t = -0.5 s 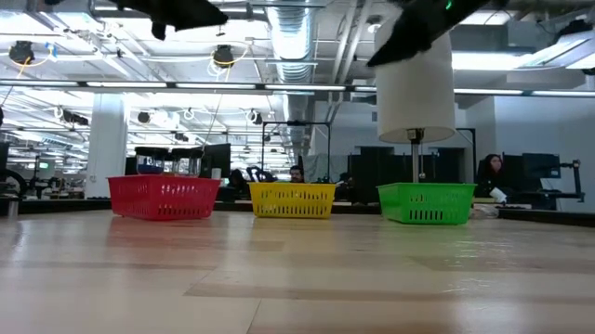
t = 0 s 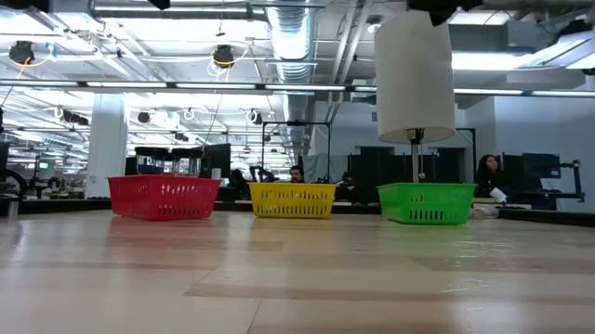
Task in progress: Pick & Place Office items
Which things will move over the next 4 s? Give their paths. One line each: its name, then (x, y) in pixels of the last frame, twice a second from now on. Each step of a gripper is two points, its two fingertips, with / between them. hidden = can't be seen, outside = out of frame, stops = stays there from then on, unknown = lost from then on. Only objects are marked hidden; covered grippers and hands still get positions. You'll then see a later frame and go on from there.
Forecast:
robot's left gripper: outside outside outside outside outside (139, 19)/(139, 19) (125, 23)/(125, 23) (130, 51)/(130, 51) (138, 61)/(138, 61)
robot's right gripper: (407, 2)/(407, 3) (431, 19)/(431, 19) (457, 31)/(457, 31) (482, 36)/(482, 36) (479, 57)/(479, 57) (476, 70)/(476, 70) stops

